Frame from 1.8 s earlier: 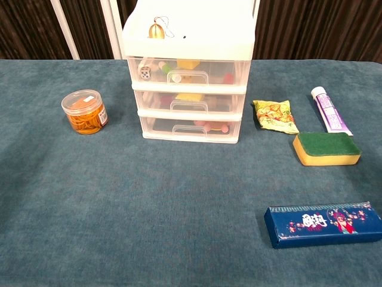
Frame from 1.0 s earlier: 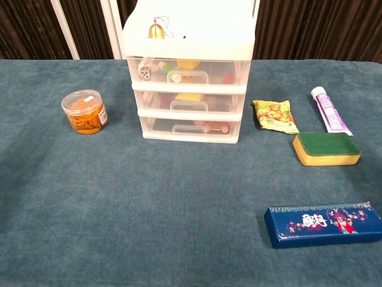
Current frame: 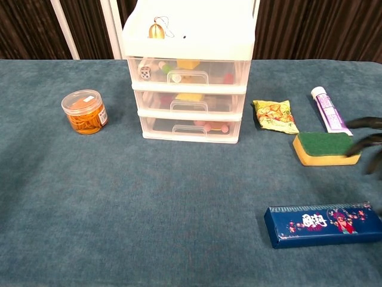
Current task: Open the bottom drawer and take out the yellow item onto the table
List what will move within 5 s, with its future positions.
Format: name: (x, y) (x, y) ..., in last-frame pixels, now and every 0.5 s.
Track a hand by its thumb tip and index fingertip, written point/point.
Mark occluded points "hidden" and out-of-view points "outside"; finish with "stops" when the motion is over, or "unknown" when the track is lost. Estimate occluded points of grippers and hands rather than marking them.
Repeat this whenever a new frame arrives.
black five-fingered robot hand: (347, 125)/(346, 155) (265, 100)/(267, 152) (217, 106)/(216, 159) (201, 110)/(200, 153) (190, 113)/(190, 148) (183, 113)/(184, 144) (178, 110)/(181, 140) (175, 110)/(178, 138) (173, 110)/(175, 137) (170, 109)/(171, 136) (168, 108)/(169, 135)

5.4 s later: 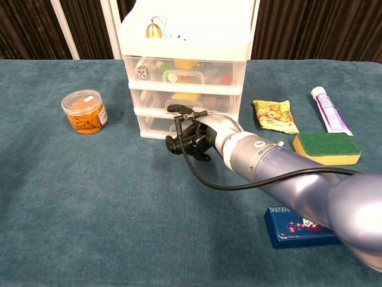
white plastic drawer cabinet: (186, 66) (181, 69) (177, 72) stops
clear plastic drawer: (186, 93) (181, 97) (177, 100) (175, 103) stops
small yellow sachet: (186, 96) (180, 99) (176, 103) (175, 106) stops
black five-fingered robot hand: (168, 109)/(168, 137) (162, 113)/(164, 141) (156, 118)/(161, 146) (152, 123)/(158, 150) (149, 123)/(157, 152) (159, 105)/(169, 137) (169, 97)/(180, 129) (172, 101)/(183, 131) (173, 102)/(184, 133) (170, 103)/(183, 132) (169, 105)/(182, 133)

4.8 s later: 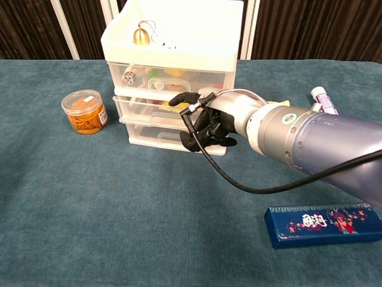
clear plastic drawer: (175, 104) (174, 105) (173, 108) (171, 111) (168, 119) (167, 125) (166, 130) (166, 134) stops
small yellow sachet: (174, 106) (174, 107) (171, 111) (170, 116) (165, 130) (163, 136) (162, 142) (162, 145) stops
black five-fingered robot hand: (169, 104)/(182, 132) (169, 106)/(181, 134) (166, 113)/(181, 139) (165, 115)/(180, 140) (163, 133)/(181, 149) (162, 140)/(182, 156) (161, 146)/(182, 163) (161, 147)/(182, 169) (164, 143)/(184, 172) (172, 128)/(189, 164) (188, 93)/(199, 132)

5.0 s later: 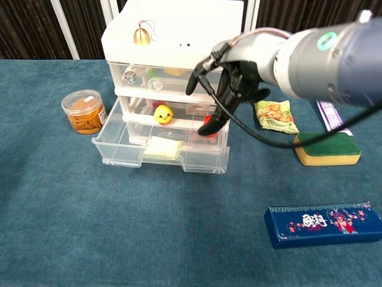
small yellow sachet: (163, 147) (163, 147) (163, 147) (163, 147) (163, 147) (163, 147) (163, 147) (163, 146) (164, 146) (158, 141) (156, 126)
black five-fingered robot hand: (188, 93)/(199, 132) (175, 100)/(183, 135) (169, 110)/(175, 143) (166, 118)/(174, 145) (164, 123)/(169, 147) (162, 129)/(167, 148) (160, 133)/(165, 149) (158, 134)/(161, 149) (158, 135)/(161, 149) (153, 131)/(156, 145) (154, 115)/(155, 130)

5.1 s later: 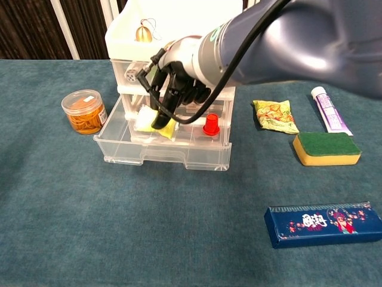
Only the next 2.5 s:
small yellow sachet: (156, 123) (192, 87) (285, 114) (288, 157) (279, 165) (281, 165)
black five-fingered robot hand: (154, 111)/(155, 127) (189, 72)/(190, 91) (282, 99)/(285, 117) (285, 144)/(287, 159) (275, 136)/(294, 173) (347, 90)/(355, 123)

